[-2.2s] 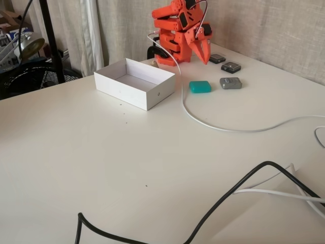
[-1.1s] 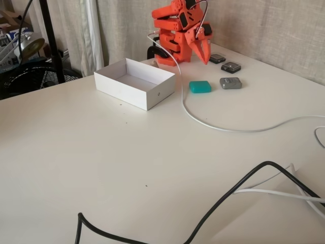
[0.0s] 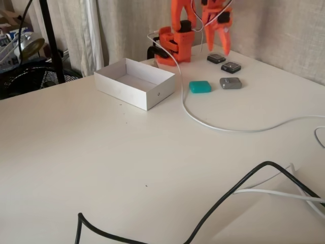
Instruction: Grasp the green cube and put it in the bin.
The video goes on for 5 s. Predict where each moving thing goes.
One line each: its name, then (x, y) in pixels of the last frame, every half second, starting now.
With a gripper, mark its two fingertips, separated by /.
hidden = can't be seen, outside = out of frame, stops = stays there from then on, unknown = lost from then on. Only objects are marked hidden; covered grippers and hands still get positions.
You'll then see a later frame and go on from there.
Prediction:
teal green block: (200, 87) (200, 87) (200, 87) (200, 88) (202, 86) (212, 74) (197, 69) (143, 73) (139, 94) stops
orange robot gripper: (210, 51)/(227, 55) (199, 67)/(212, 76) (191, 81)/(201, 92) (194, 83)/(204, 94) (198, 82)/(209, 92) (208, 72)/(221, 78) (193, 68)/(204, 72) (143, 72)/(144, 77) (150, 77)/(157, 77) (244, 26)/(260, 3) (214, 53)/(229, 42)

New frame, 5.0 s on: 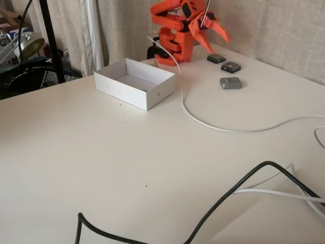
orange robot gripper: (214, 53)/(229, 42) (210, 63)/(221, 57) (209, 63)/(211, 62) stops

